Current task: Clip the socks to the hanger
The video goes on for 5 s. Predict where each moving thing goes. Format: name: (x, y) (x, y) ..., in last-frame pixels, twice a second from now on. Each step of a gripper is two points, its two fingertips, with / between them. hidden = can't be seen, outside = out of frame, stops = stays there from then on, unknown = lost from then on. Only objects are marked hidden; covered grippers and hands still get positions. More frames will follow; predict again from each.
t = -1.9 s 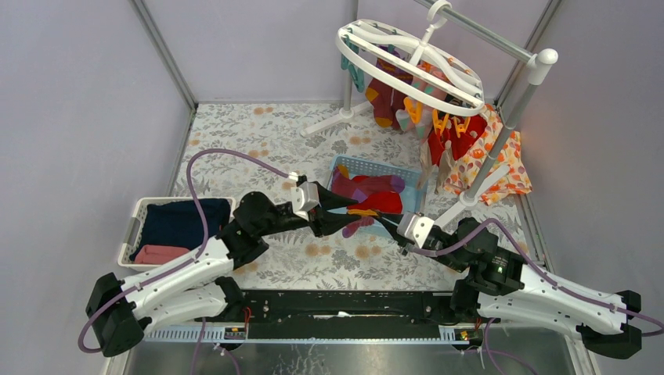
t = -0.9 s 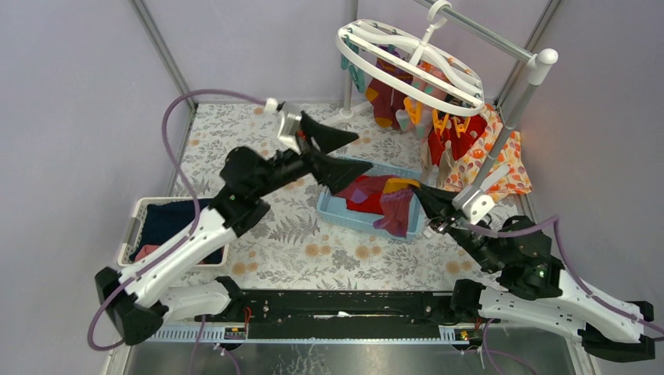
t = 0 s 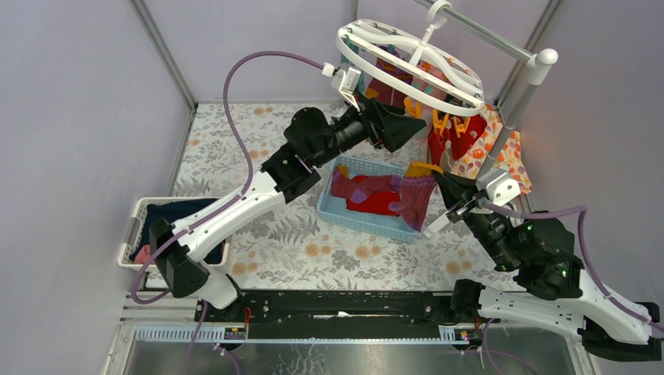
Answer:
maroon sock with orange cuff: (416, 195) (414, 193) (415, 193) (415, 195) (413, 197) (410, 191) (406, 187) (400, 181) (394, 175) (387, 174) (379, 177)
robot's left gripper: (403, 109)/(423, 118) (405, 102)/(429, 111) (406, 97)/(426, 103) (406, 96)/(425, 102) (406, 95)/(421, 99) (411, 97)/(419, 100) (408, 93)/(415, 96) (405, 97)/(412, 99) (396, 94)/(403, 96) (394, 98)/(402, 100) (387, 96)/(394, 98)
robot's right gripper: (432, 169)/(432, 169) (433, 169)/(433, 169) (434, 170)/(434, 170) (431, 170)/(431, 170) (429, 171)/(429, 171) (420, 165)/(420, 165) (421, 163)/(421, 163) (408, 165)/(408, 164) (407, 162)/(407, 162) (403, 149)/(404, 149) (398, 147)/(398, 147)

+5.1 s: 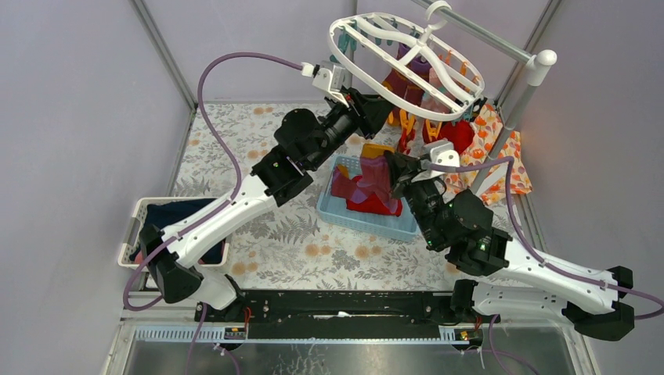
maroon sock with orange cuff: (377, 177) (387, 164) (395, 154) (386, 158) (378, 163) (374, 165) (377, 164) (377, 162) (373, 163) stops
robot's left gripper: (386, 95)/(392, 98) (385, 95)/(391, 98) (384, 96)/(390, 98) (385, 96)/(391, 99) (386, 98)/(391, 100) (387, 100)/(392, 104) (386, 103)/(390, 106) (385, 103)/(389, 108) stops
robot's right gripper: (388, 150)/(388, 150) (371, 144)/(371, 144) (412, 128)/(412, 128) (398, 129)/(399, 129) (392, 131)/(392, 131) (389, 132)/(389, 131) (390, 131)/(390, 131) (390, 129)/(390, 129) (386, 129)/(386, 129) (379, 134)/(380, 133) (386, 130)/(386, 130)

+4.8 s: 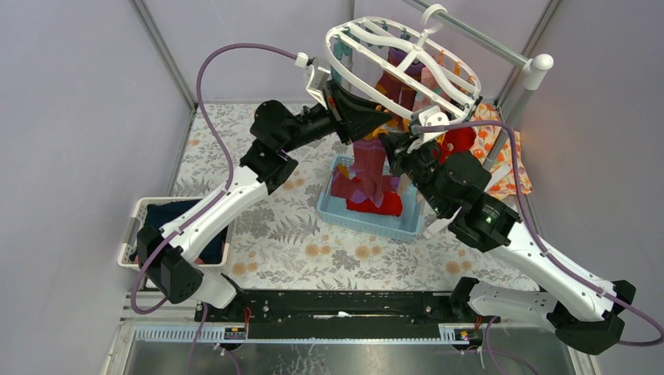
maroon sock with orange cuff: (369, 166) (375, 161) (372, 167) (373, 187) (365, 204) (360, 213) (357, 211) (351, 194) (349, 188) (347, 181) (347, 180)
robot's left gripper: (388, 107)/(391, 113) (389, 107)/(391, 112) (388, 105)/(392, 115) (354, 129)/(362, 151) (351, 184)/(358, 208) (355, 190)/(359, 202) (357, 194)/(357, 194) (350, 181)/(350, 181) (352, 174)/(352, 174) (347, 165)/(347, 165) (348, 167)/(348, 167)
robot's right gripper: (383, 133)/(383, 133) (386, 129)/(386, 129) (384, 135)/(385, 135) (386, 158)/(386, 158) (373, 180)/(374, 179) (367, 189)/(368, 188) (365, 199)/(375, 178) (375, 215)/(393, 180) (344, 216)/(363, 183) (331, 204)/(357, 178) (328, 191)/(352, 173)

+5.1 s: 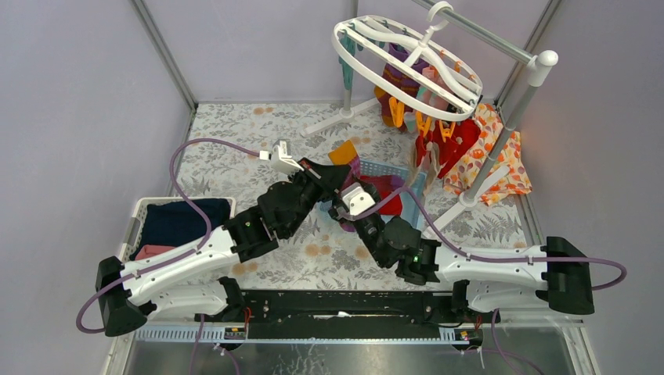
maroon sock with orange cuff: (348, 180) (347, 187) (363, 193) (379, 198) (380, 203) (374, 206) (372, 208) (371, 210) (366, 215) (375, 215) (382, 220)
robot's left gripper: (349, 167)/(349, 167) (345, 169)/(352, 166) (314, 161)/(334, 162) (321, 192)/(339, 226) (347, 186)/(363, 217) (359, 187)/(368, 204) (364, 183)/(364, 183) (369, 187)/(369, 187) (370, 188)/(370, 188) (370, 189)/(370, 189) (327, 134)/(346, 163)
robot's right gripper: (333, 188)/(352, 175) (352, 179)/(353, 178) (378, 185)/(378, 185) (385, 185)/(386, 185) (385, 189)/(386, 189) (383, 191)/(383, 191) (367, 213)/(394, 185) (356, 223)/(375, 188) (363, 212)/(372, 194) (371, 201)/(371, 201) (392, 194)/(392, 194)

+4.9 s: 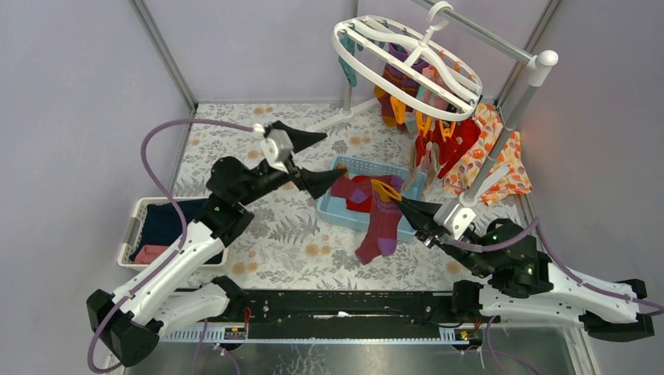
maroon sock with orange cuff: (382, 221) (381, 212) (392, 208) (389, 211) (391, 209) (390, 210) (385, 203) (364, 197) (344, 196) (363, 179) (378, 166)
robot's left gripper: (331, 137)/(349, 170) (351, 116)/(370, 130) (378, 106)/(399, 116) (387, 98)/(405, 108) (393, 96)/(409, 105) (398, 97)/(405, 102) (399, 97)/(404, 100) (389, 88)/(394, 90) (380, 86)/(385, 88) stops
robot's right gripper: (389, 195)/(389, 195) (385, 194)/(385, 194) (395, 190)/(395, 190) (396, 191)/(396, 191) (397, 190)/(397, 190) (397, 191)/(397, 191) (387, 184)/(387, 184) (375, 170)/(375, 170) (362, 177)/(362, 177) (368, 166)/(368, 166) (389, 140)/(389, 140)

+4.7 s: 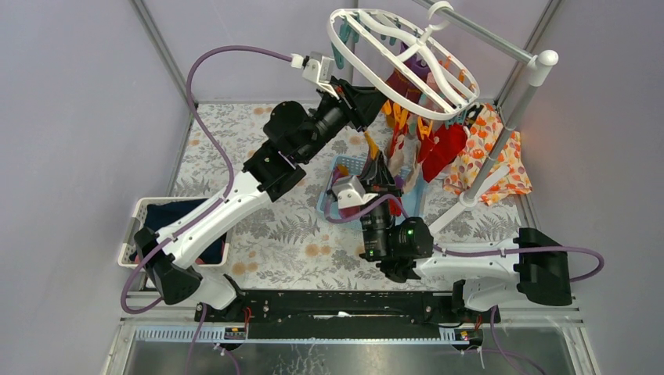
maroon sock with orange cuff: (372, 171) (383, 162) (393, 154) stops
robot's left gripper: (381, 88)/(386, 89) (383, 88)/(388, 90) (385, 87)/(390, 88) (385, 87)/(390, 88) (385, 87)/(390, 87) (386, 88)/(391, 88) (386, 89)/(391, 88) (386, 90)/(391, 89) (388, 92)/(393, 92) (391, 92)/(396, 92) (393, 98)/(398, 97)
robot's right gripper: (378, 152)/(378, 152) (400, 133)/(400, 133) (405, 129)/(405, 129) (408, 123)/(408, 123) (402, 115)/(402, 115) (398, 114)/(398, 114) (398, 114)/(398, 114) (398, 114)/(398, 114) (403, 113)/(403, 113) (393, 117)/(393, 117) (395, 116)/(395, 116)

